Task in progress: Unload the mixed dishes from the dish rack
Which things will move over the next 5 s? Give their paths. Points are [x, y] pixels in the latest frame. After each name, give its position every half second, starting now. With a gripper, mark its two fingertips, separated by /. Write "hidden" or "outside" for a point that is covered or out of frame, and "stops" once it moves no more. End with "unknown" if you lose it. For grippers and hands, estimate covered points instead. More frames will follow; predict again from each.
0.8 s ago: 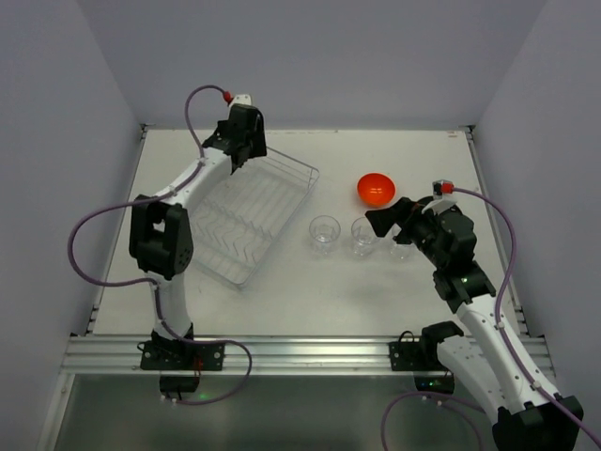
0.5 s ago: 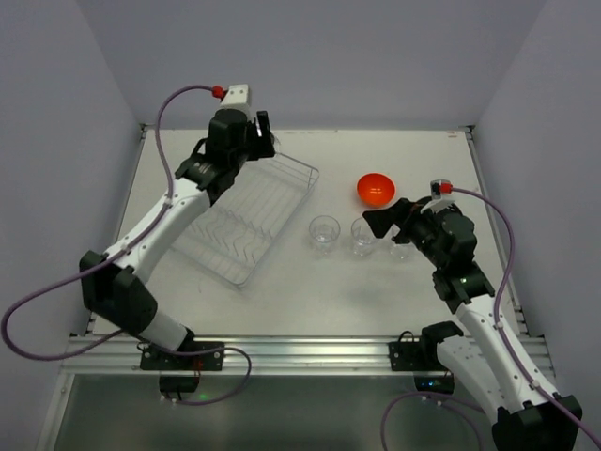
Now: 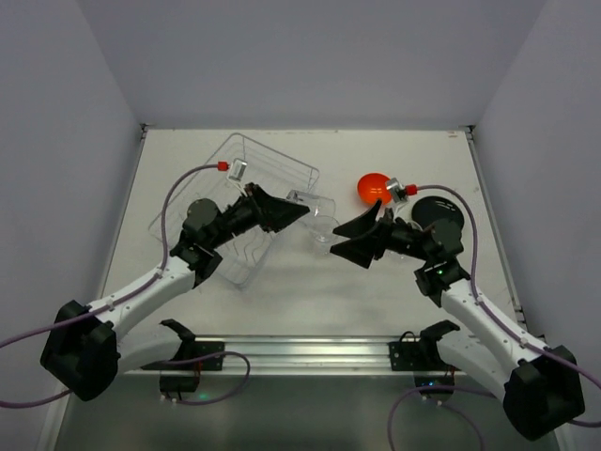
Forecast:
clear drinking glass: [312, 206] [322, 223] [321, 222] [341, 216] [337, 258] [334, 272] [340, 272] stops
robot's left gripper: [300, 203]/[308, 206] [315, 221]/[315, 223] [311, 224]/[311, 225] [238, 188]/[266, 185] [181, 229]/[220, 227] [171, 232]/[210, 228] [169, 231]/[207, 225] [165, 230]/[203, 224] [147, 227]/[183, 216] [132, 227]/[172, 219] [125, 230]/[168, 226]
robot's right gripper: [332, 247]/[334, 230] [327, 251]/[326, 237] [322, 235]/[322, 235] [339, 226]/[339, 226] [326, 267]/[326, 267] [319, 278]/[320, 277] [326, 278]/[326, 278] [320, 276]/[346, 263] [385, 218]/[421, 221] [425, 240]/[461, 245] [418, 244]/[455, 245]

